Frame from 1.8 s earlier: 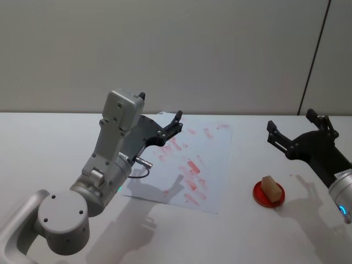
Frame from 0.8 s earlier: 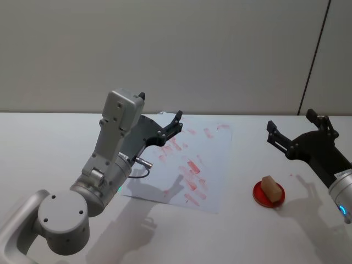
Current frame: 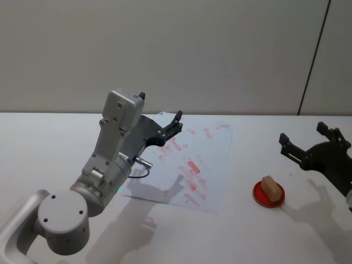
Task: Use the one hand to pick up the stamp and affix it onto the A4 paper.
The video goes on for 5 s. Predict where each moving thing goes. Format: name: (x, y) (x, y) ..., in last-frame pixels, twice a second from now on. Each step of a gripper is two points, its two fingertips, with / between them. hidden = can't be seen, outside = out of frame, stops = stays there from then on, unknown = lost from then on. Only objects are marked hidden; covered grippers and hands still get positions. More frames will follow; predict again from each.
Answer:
wooden block stamp: (271, 189) (271, 189) (271, 189) (271, 189) (271, 189) (271, 189) (272, 189) (273, 188) (272, 180) (265, 165) (229, 145)
robot's right gripper: (281, 139)/(316, 128) (283, 171)/(315, 158) (272, 190)/(303, 174) (262, 198)/(294, 183) (255, 195)/(286, 181) (257, 193)/(282, 181) (264, 189)/(275, 184) (266, 189)/(273, 186) (271, 193)/(278, 190) (260, 166)/(267, 163) (220, 135)/(227, 132)

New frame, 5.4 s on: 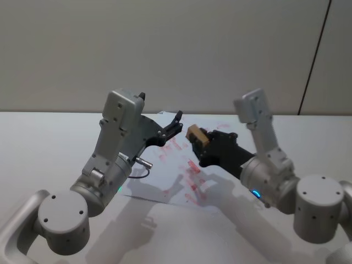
wooden block stamp: (197, 138) (194, 159) (191, 175) (190, 174) (198, 158) (232, 130) (273, 150) (283, 160) (284, 174) (284, 180) (290, 183)
robot's right gripper: (190, 139)/(197, 135) (184, 159)/(190, 154) (185, 178)/(191, 173) (184, 182)/(190, 178) (187, 155)/(194, 151) (226, 131)/(233, 127) (268, 151)/(275, 148) (277, 162)/(285, 158) (278, 176)/(285, 172) (271, 181)/(283, 175) (262, 186)/(289, 172)

